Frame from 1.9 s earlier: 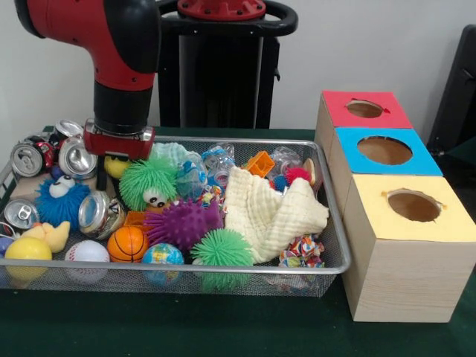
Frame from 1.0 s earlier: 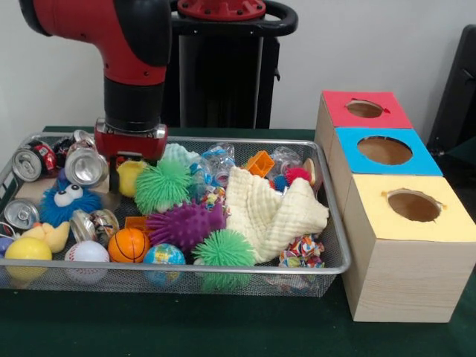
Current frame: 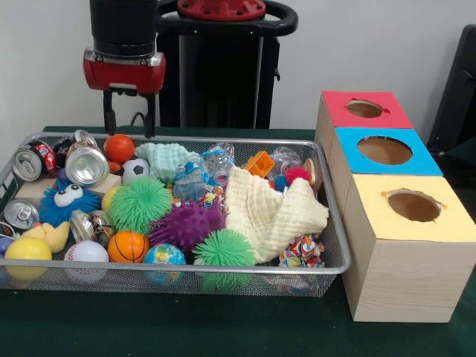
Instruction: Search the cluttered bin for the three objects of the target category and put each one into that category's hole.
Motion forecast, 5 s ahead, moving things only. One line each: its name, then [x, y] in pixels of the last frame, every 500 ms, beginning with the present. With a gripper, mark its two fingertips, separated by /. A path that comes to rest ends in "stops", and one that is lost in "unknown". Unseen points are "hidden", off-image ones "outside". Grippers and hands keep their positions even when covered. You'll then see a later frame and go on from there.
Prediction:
crushed silver can: [86, 160] [86, 160] [84, 153] [84, 153] [82, 149] [81, 148] [77, 145] [76, 144] [76, 144] [79, 147] [82, 149]
crushed black cola can: [61, 150] [61, 150] [54, 145] [46, 141] stops
red-orange ball: [119, 149] [119, 149] [120, 149] [117, 151] [117, 151] [116, 152] [123, 157] [126, 158] [126, 158] [129, 161] [131, 162]
small soccer ball: [136, 173] [136, 173] [136, 174] [132, 176] [132, 175] [131, 175] [130, 181] [130, 182] stops
wooden block: [103, 187] [103, 187] [101, 188] [93, 190] [93, 190] [92, 190] [89, 190] [88, 190] [88, 190] [92, 188] [95, 187]
gripper: [140, 135]/[112, 133] [130, 150]/[103, 148] [133, 172]/[108, 172] [125, 182]/[100, 181] [125, 182]/[100, 180] [123, 181]/[99, 179] [104, 178]/[98, 178] [104, 178]/[99, 178] [104, 178]/[99, 177] [108, 165]/[107, 165] [122, 127]/[122, 127]

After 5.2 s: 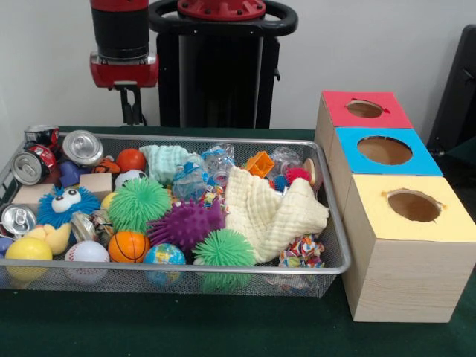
crushed silver can: [82, 149] [82, 149] [82, 149] [82, 149] [82, 149] [91, 149] stops
red-orange ball: [131, 162] [131, 162] [131, 162] [131, 162] [127, 167] [119, 171] [117, 172] [117, 173] [120, 172] stops
gripper: [131, 122]/[131, 122] [146, 124]/[146, 124] [154, 134]/[154, 134] [165, 137]/[141, 139] [165, 151]/[143, 154] [161, 162]/[139, 166] [155, 161]/[133, 165] [153, 159]/[131, 164] [148, 149]/[126, 154] [156, 113]/[131, 116] [155, 91]/[128, 92]

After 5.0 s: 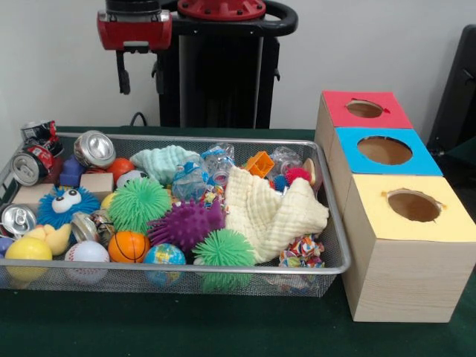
crushed silver can: [94, 150] [94, 150] [94, 150] [94, 150] [92, 150] [84, 153] [71, 161] [59, 169] [75, 171] [89, 167] [91, 159]
crushed red cola can: [31, 165] [31, 165] [31, 165] [31, 165] [31, 165] [31, 165] [28, 165] [22, 162] [24, 165] [28, 168] [28, 168]
dark blue toy brick: [72, 172] [72, 172] [72, 172] [72, 172] [72, 173] [70, 177] [66, 183] hidden [64, 181] [66, 180] [68, 177]
gripper: [155, 91]/[128, 92] [140, 104]/[115, 106] [147, 114]/[124, 117] [144, 121]/[122, 125] [136, 127]/[114, 132] [131, 143]/[108, 148] [128, 164]/[105, 171] [117, 184]/[93, 192] [106, 190]/[81, 198] [112, 189]/[87, 195] [123, 173]/[98, 178]

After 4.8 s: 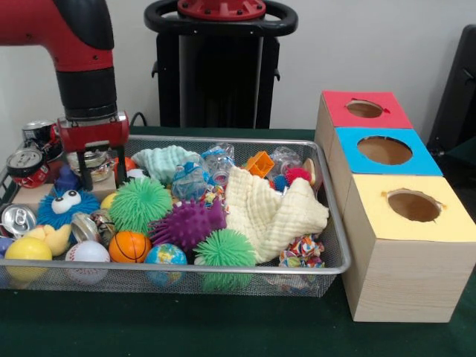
crushed silver can: [90, 163] [92, 152] [91, 155] [91, 155] [91, 155] [91, 156] [89, 156] [89, 156] [87, 157] [84, 161] [83, 163]
crushed red cola can: [28, 168] [28, 168] [28, 168] [28, 168] [28, 168] [28, 168] [28, 170] [27, 170] [26, 170] [22, 176] [20, 179]
red-orange ball: [123, 170] [121, 170] [121, 170] [121, 170] [121, 170] [121, 170] [115, 170] [114, 170] [114, 170] [108, 169] hidden
dark blue toy brick: [68, 178] [69, 175] [68, 176] [68, 176] [68, 176] [68, 176] [67, 177] [66, 177] [64, 176] [59, 171] [52, 167]
gripper: [119, 182]/[94, 187] [124, 153]/[99, 158] [115, 119]/[89, 122] [114, 106]/[88, 109] [143, 125]/[119, 130] [154, 148]/[132, 154] [161, 162]/[140, 169] [162, 166]/[141, 174] [162, 166]/[141, 174] [156, 166]/[135, 174] [129, 169]/[108, 177]

